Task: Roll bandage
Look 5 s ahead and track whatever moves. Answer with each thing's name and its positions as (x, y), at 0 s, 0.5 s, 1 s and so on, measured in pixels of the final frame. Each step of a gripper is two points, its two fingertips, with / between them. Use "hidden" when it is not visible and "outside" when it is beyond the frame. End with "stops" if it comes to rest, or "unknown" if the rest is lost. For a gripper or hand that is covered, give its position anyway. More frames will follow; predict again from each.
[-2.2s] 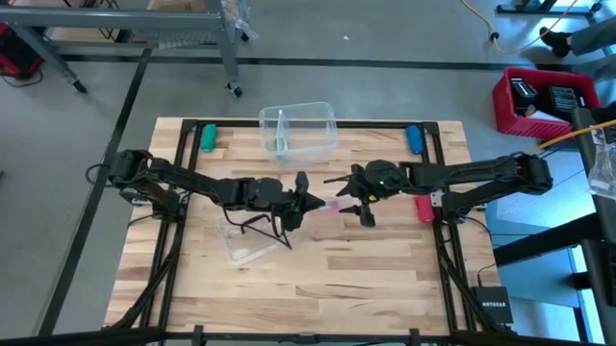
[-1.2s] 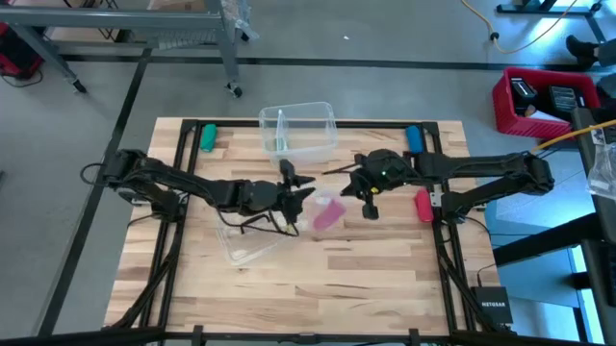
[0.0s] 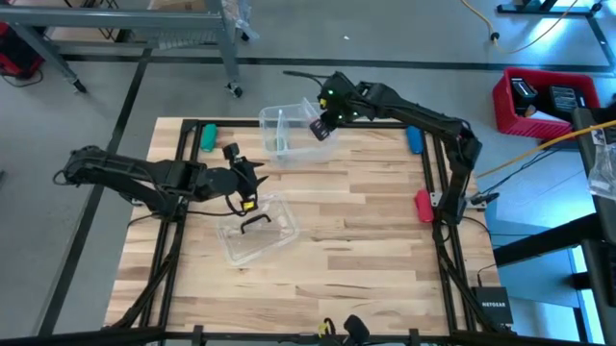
bagged pink bandage roll: (314, 123) (310, 131) (299, 137) (282, 139) (277, 141) stops
clear plastic box: (298, 134) (299, 134) (293, 134) (279, 135) (273, 136) stops
bagged green bandage roll: (280, 136) (281, 136) (277, 136) (264, 136) (259, 137) stops
robot's left gripper: (264, 164)/(267, 175) (254, 137)/(259, 146) (246, 128)/(252, 136) (246, 130)/(252, 137) (248, 131)/(253, 139) (250, 126)/(256, 133) (245, 131)/(251, 139) (254, 190)/(256, 199) (246, 205)/(250, 214) (247, 206)/(251, 214) (257, 219)/(260, 228)
robot's right gripper: (322, 121)/(322, 121) (317, 128)/(318, 128) (301, 131)/(301, 131) (285, 132)/(286, 132) (275, 133)/(277, 133) (265, 131)/(269, 131) (293, 142)/(296, 135) (310, 195)/(309, 187) (291, 227)/(289, 218) (287, 232)/(285, 223) (287, 232)/(285, 223)

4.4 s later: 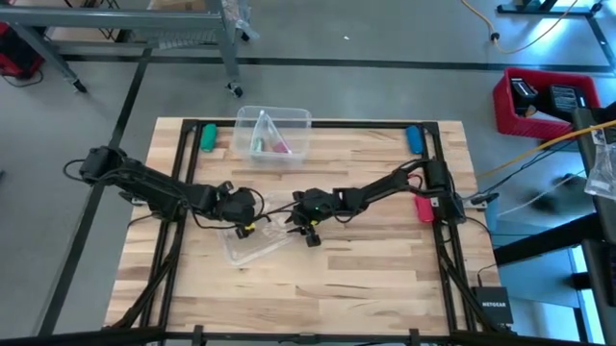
clear lid with black handle: (257, 229) (264, 236) (265, 238) (266, 239) (267, 239) (268, 226) (273, 174) (272, 129) (269, 121) (269, 124) (269, 127)
robot's left gripper: (245, 204)/(248, 212) (254, 216)/(257, 225) (261, 226)/(263, 234) (261, 227)/(263, 236) (261, 233)/(264, 241) (262, 232)/(262, 234) (274, 183)/(274, 185) (268, 122)/(268, 123) (271, 127)/(271, 128) (267, 127)/(267, 129) (265, 126)/(264, 128)
robot's right gripper: (287, 232)/(285, 223) (287, 232)/(285, 224) (288, 231)/(285, 223) (289, 231)/(286, 223) (289, 231)/(287, 223) (303, 221)/(300, 212) (334, 193)/(333, 183) stops

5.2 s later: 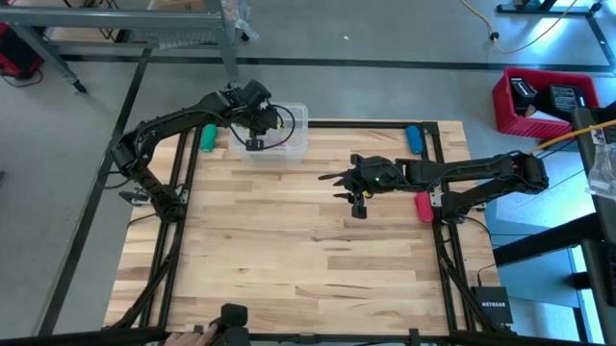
robot's left gripper: (266, 125)/(266, 127) (273, 128)/(273, 134) (273, 115)/(274, 126) (265, 130)/(265, 133) (252, 150)/(252, 150) (250, 161)/(250, 161) (242, 165)/(242, 165) (237, 173)/(237, 173) stops
robot's right gripper: (334, 195)/(334, 186) (334, 196)/(334, 186) (334, 194)/(334, 185) (357, 153)/(360, 144) (375, 155)/(375, 154) (379, 170)/(379, 170) (383, 171)/(383, 170) (382, 178)/(382, 178) stops

